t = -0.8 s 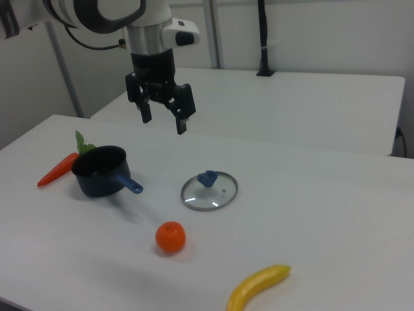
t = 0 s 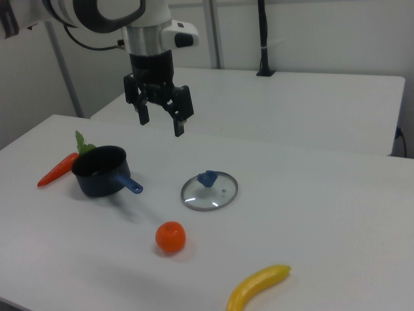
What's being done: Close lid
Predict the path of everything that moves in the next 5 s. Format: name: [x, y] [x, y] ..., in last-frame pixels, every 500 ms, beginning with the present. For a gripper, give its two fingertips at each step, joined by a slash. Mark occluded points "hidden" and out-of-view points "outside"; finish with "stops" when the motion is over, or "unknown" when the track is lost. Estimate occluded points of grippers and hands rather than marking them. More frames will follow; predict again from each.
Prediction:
gripper: [180, 133]/[148, 123] [179, 134]/[147, 124] [180, 133]/[149, 123] [188, 131]/[160, 120] [201, 144]/[179, 132] [210, 167]/[194, 153] [213, 172]/[197, 158] [215, 182]/[200, 168] [216, 181]/[202, 168] [216, 186]/[203, 174] [214, 187]/[205, 177]

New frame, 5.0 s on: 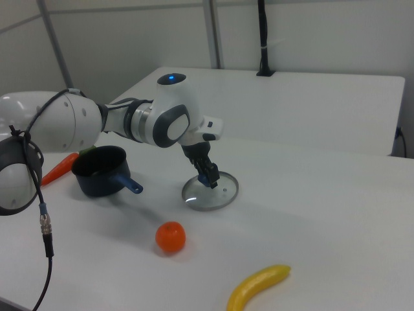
glass lid with blue knob: [210, 190] [193, 170] [177, 151] [149, 144] [115, 146] [104, 151] [102, 156] [99, 159] stops
gripper: [214, 186]/[205, 177] [215, 164]/[205, 154] [191, 145]/[182, 135] [149, 135]/[140, 127] [114, 138]/[105, 131] [103, 154]/[94, 147] [103, 154]/[95, 148] [99, 155]/[92, 149] [97, 158]/[89, 151] [107, 150]/[97, 139] [134, 124]/[118, 115]

